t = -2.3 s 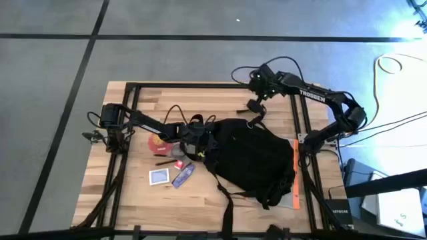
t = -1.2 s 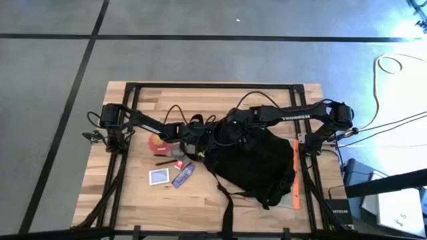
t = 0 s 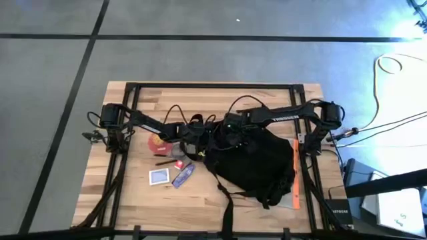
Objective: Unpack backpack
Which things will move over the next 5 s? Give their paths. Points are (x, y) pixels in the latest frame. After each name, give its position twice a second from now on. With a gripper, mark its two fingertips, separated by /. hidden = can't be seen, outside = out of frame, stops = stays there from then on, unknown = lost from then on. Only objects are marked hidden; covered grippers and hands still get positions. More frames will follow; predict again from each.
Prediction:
right gripper: (220, 144)/(227, 151) (220, 143)/(227, 150) (220, 142)/(226, 149) (220, 142)/(226, 149) (220, 143)/(226, 150) (222, 144)/(227, 151) (224, 145)/(228, 150) (226, 146)/(228, 149) (226, 147)/(228, 149) (227, 148)/(229, 151) (228, 151)/(230, 154)

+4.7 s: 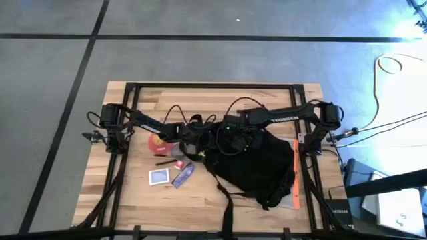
right gripper: (227, 149)/(229, 152) (228, 153)/(230, 155) (228, 153)/(230, 155) (228, 151)/(230, 153) (229, 150)/(231, 153) (229, 150)/(231, 153) (231, 154)/(233, 157) (233, 158)/(235, 161) (238, 161)/(240, 164) (243, 167)/(245, 170) (249, 174)/(252, 176)

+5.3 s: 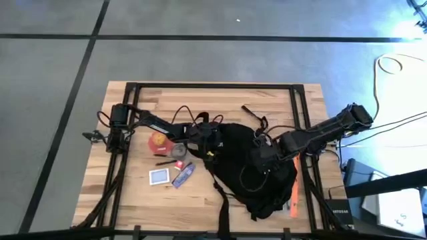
black backpack: (248, 167) (249, 167) (250, 167) (251, 165) (242, 164) (233, 162) (229, 161) stops
grey pouch with orange edge: (270, 177) (270, 179) (270, 179) (270, 179) (267, 177) (265, 175) (263, 173) stops
grey tape roll: (179, 151) (179, 151) (179, 151) (179, 151) (175, 155) (171, 158) (168, 161) stops
small red and white box: (179, 165) (179, 165) (179, 165) (179, 165) (177, 170) (174, 174) (173, 177) stops
left gripper: (222, 147)/(220, 150) (222, 147)/(220, 150) (223, 147)/(221, 150) (227, 141)/(225, 143) (229, 142)/(227, 144) (230, 142)/(228, 145) (231, 143)/(229, 146) (232, 143)/(230, 146) (232, 153)/(230, 156) (232, 150)/(230, 152) (232, 149)/(230, 151)
right gripper: (253, 179)/(256, 181) (266, 183)/(268, 185) (278, 181)/(280, 183) (276, 182)/(278, 184) (262, 175)/(265, 177) (249, 167)/(251, 170) (245, 165)/(247, 168) stops

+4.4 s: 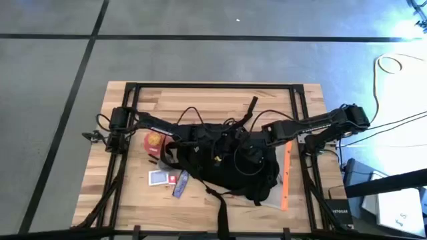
left gripper: (232, 150)/(230, 153) (232, 149)/(230, 152) (232, 147)/(230, 150) (232, 146)/(230, 149) (232, 145)/(230, 148) (232, 144)/(230, 147) (232, 143)/(230, 146) (231, 148)/(229, 150) (230, 147)/(228, 150) (227, 138)/(225, 140) (225, 130)/(223, 133)
right gripper: (243, 165)/(245, 167) (243, 165)/(245, 167) (243, 165)/(246, 167) (244, 165)/(246, 167) (240, 160)/(243, 164) (233, 151)/(237, 158) (224, 146)/(230, 155) (218, 150)/(223, 161) (220, 156)/(226, 166) (223, 162)/(229, 171) (227, 169)/(233, 177)

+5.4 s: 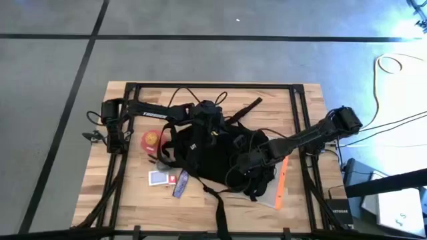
black backpack: (225, 157) (223, 157) (223, 159) (228, 149) (232, 139) (234, 135) (235, 135) (238, 136) (237, 137) (228, 138) (220, 132)
grey pouch with orange edge: (258, 169) (258, 169) (258, 169) (258, 169) (262, 161) (264, 157) (264, 157) (263, 158) (256, 161) (243, 166) (237, 163)
left gripper: (226, 129)/(224, 132) (230, 144)/(228, 147) (228, 149)/(225, 152) (228, 132)/(226, 135) (222, 137)/(220, 145) (219, 134)/(218, 145) (218, 130)/(217, 140) (219, 126)/(217, 132) (220, 120)/(218, 125) (221, 115)/(219, 120) (218, 117)/(216, 125)
right gripper: (233, 179)/(238, 185) (234, 181)/(236, 184) (234, 181)/(236, 184) (231, 167)/(233, 169) (230, 148)/(231, 151) (230, 140)/(232, 142) (230, 138)/(231, 141) (230, 142)/(231, 145) (226, 148)/(228, 151) (217, 151)/(219, 154) (212, 144)/(214, 147)

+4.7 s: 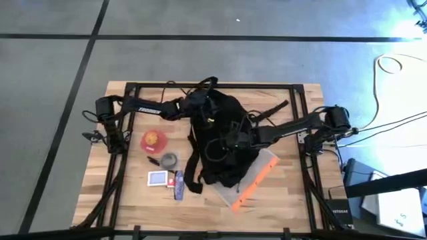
black backpack: (225, 138) (218, 128) (218, 128) (218, 128) (218, 129) (218, 129) (218, 133) (216, 141) (213, 144) (210, 143) (208, 143)
grey pouch with orange edge: (238, 169) (236, 159) (236, 159) (236, 159) (236, 159) (236, 159) (234, 161) (226, 168) (218, 172) (212, 172) (209, 173)
blue and white card box: (157, 179) (157, 179) (157, 179) (157, 179) (157, 179) (157, 179) (157, 179) (154, 179) (149, 179) (144, 179) (141, 179)
small red and white box: (171, 183) (171, 183) (171, 183) (171, 183) (171, 183) (171, 183) (170, 183) (165, 191) (161, 196) stops
blue oblong packet: (179, 185) (179, 185) (179, 185) (179, 186) (179, 187) (179, 187) (179, 187) (176, 190) (173, 192) stops
left gripper: (222, 113)/(220, 119) (215, 119)/(213, 129) (215, 138)/(211, 150) (216, 143)/(212, 154) (216, 144)/(213, 152) (215, 146)/(213, 151) (208, 152)/(206, 155) (198, 167)/(196, 169) (195, 171)/(193, 174) (195, 166)/(193, 169) (198, 159)/(196, 165)
right gripper: (213, 153)/(215, 155) (211, 139)/(213, 141) (212, 140)/(213, 143) (218, 140)/(221, 148) (227, 146)/(230, 156) (230, 152)/(234, 162) (230, 159)/(233, 166) (221, 172)/(223, 176) (211, 175)/(215, 179) (206, 169)/(211, 176) (204, 158)/(210, 167)

